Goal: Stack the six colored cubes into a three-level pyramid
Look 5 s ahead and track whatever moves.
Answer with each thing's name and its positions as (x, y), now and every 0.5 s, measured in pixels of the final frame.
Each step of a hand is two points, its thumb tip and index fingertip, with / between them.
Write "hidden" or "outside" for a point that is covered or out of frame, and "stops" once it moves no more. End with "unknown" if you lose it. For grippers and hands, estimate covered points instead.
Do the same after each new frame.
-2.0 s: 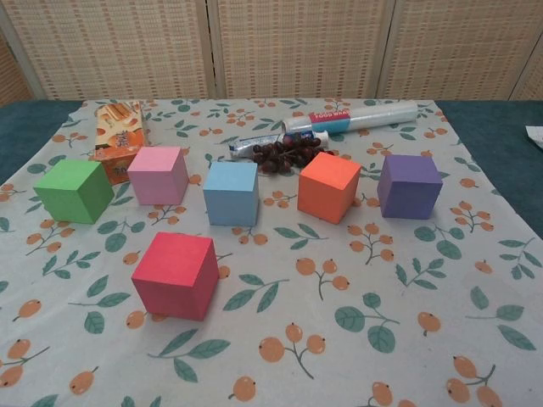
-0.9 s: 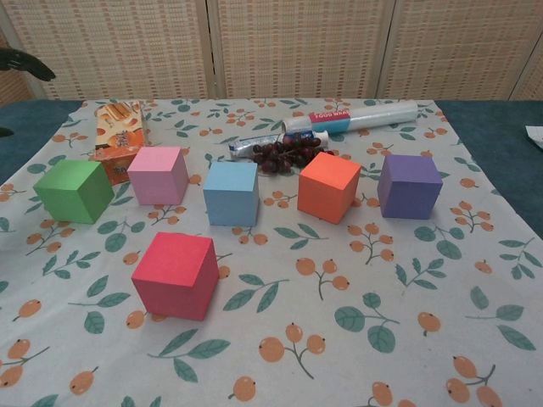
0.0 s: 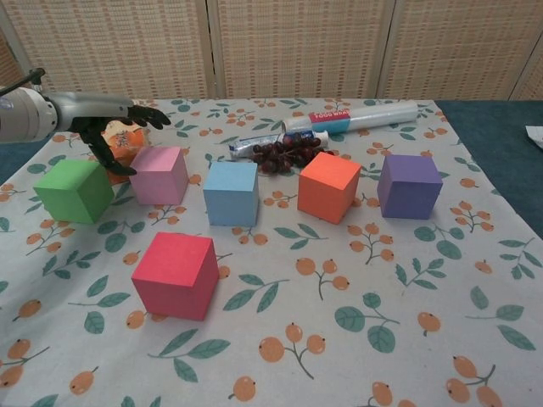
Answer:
pink cube: (159, 176) (159, 176) (161, 176) (173, 183) (186, 189) (189, 193) (194, 196) stops
light blue cube: (232, 193) (232, 193) (232, 193) (232, 194) (234, 194) (237, 196) (242, 197) stops
left robot hand: (134, 172)/(160, 127) (141, 180)/(159, 145) (146, 180)/(159, 145) (158, 188)/(173, 151) (173, 194)/(188, 158) (177, 198)/(191, 162) (183, 200)/(195, 164) (184, 201)/(197, 165) (185, 202)/(197, 166) (180, 211)/(207, 160) (155, 193)/(184, 136)

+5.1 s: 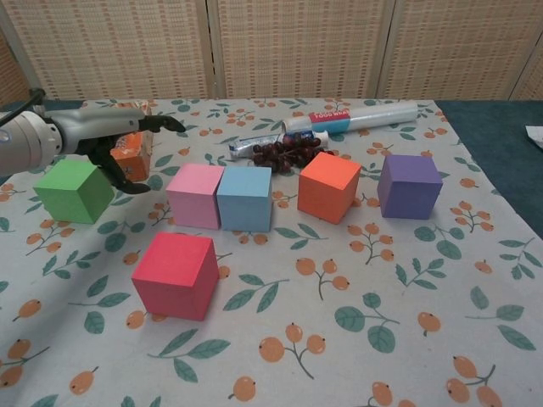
left robot hand: (148, 188)/(177, 130) (152, 194)/(181, 137) (164, 198)/(194, 142) (169, 201)/(200, 144) (142, 181)/(173, 119) (63, 171)/(106, 98) (12, 161)/(50, 84) (0, 148)/(27, 72) outside outside outside
right robot hand: outside outside outside outside outside (436, 142)/(419, 64) (395, 163)/(383, 88) (342, 189)/(336, 119) (322, 197)/(320, 133) (319, 200)/(322, 145) (322, 200)/(324, 150)

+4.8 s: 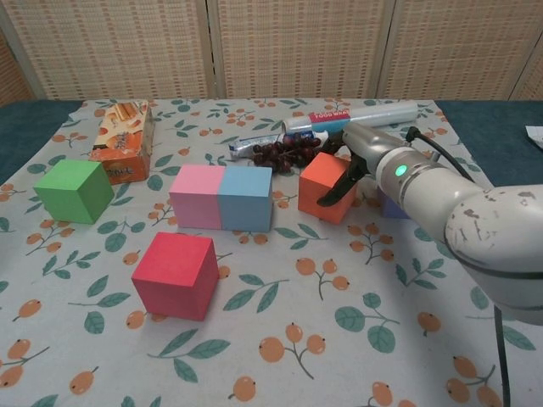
orange cube: (328, 187) (329, 182) (328, 194) (319, 195) (313, 195) (307, 192) (301, 192) (301, 193) (301, 193) (298, 193) (293, 195)
right robot hand: (319, 203)/(325, 153) (326, 196)/(322, 147) (332, 208)/(306, 155) (329, 203)/(299, 151) (326, 199)/(301, 155) (317, 199)/(301, 156) (307, 200)/(299, 157) (302, 201)/(289, 148) (344, 170)/(324, 107) (329, 177)/(307, 118) (320, 184)/(296, 124)

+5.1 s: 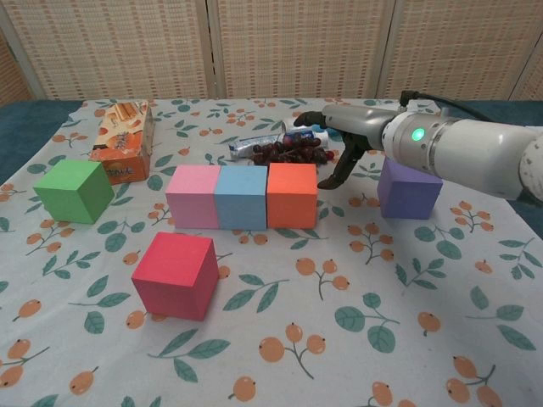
right robot hand: (319, 186)/(295, 124) (327, 195)/(298, 132) (300, 207)/(277, 148) (299, 211)/(281, 160) (304, 215)/(292, 162) (304, 214)/(293, 162) (302, 215)/(291, 163) (300, 214)/(289, 163) (301, 212)/(288, 158) (311, 201)/(292, 137) (326, 184)/(305, 119)

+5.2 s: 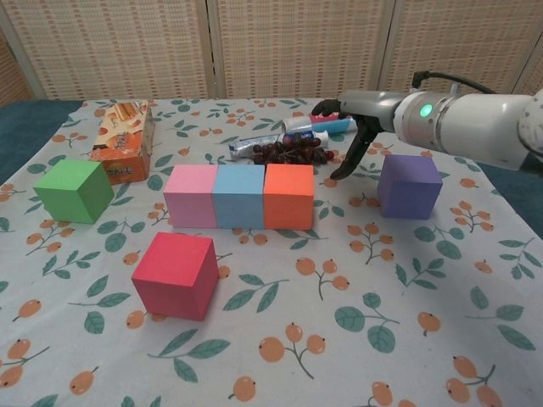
pink cube: (191, 196) (183, 196) stops
light blue cube: (238, 197) (230, 197) stops
orange cube: (288, 197) (279, 196) stops
green cube: (75, 192) (75, 192) (75, 192) (75, 192) (75, 192) (75, 192) (75, 192) (75, 191) (82, 177) (125, 138) (168, 140)
left robot hand: outside outside outside outside outside (7, 184)/(38, 126) (38, 191)/(79, 140) (49, 197)/(83, 156) (63, 182)/(82, 146) (105, 142)/(120, 105) (153, 141)/(162, 106)
right robot hand: (333, 176)/(313, 113) (305, 181)/(287, 119) (307, 184)/(288, 122) (307, 183)/(288, 119) (371, 142)/(351, 70) (541, 81)/(519, 3) outside outside outside outside outside

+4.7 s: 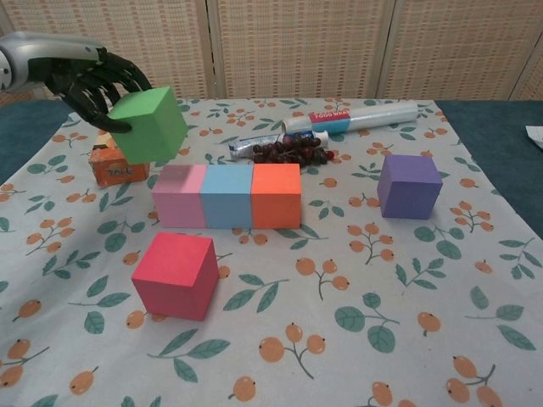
green cube: (148, 125) (182, 149) (190, 152) (193, 156) stops
left robot hand: (129, 128)/(142, 92) (169, 150)/(176, 115) (179, 153)/(182, 118) (185, 157)/(185, 122) (186, 159)/(185, 123) (186, 160)/(185, 125) (187, 160)/(187, 125) (187, 159)/(187, 125) (187, 163)/(194, 119) (140, 148)/(150, 89) (48, 129)/(56, 57)

